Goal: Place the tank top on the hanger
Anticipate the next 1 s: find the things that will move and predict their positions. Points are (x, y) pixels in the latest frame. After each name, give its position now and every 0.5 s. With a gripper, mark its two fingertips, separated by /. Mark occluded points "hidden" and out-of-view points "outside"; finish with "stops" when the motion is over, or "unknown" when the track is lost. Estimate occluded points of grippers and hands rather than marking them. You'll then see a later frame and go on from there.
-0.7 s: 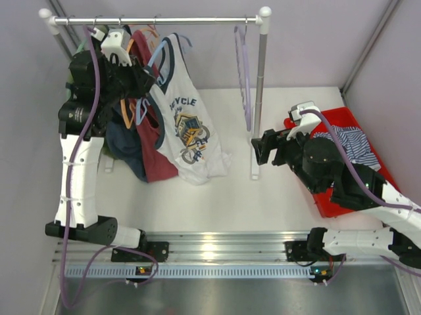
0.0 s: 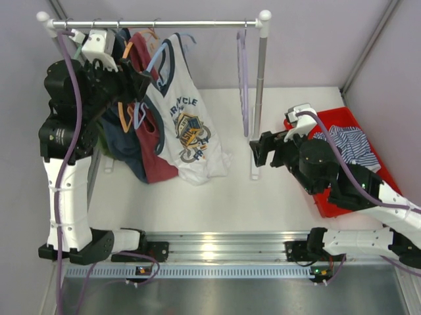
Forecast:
robot's left gripper: (134, 75)/(149, 77) (178, 102)/(189, 108) (203, 178)/(212, 183)
robot's right gripper: (251, 141)/(277, 134) (252, 148)/(279, 141) (260, 173)/(286, 168)

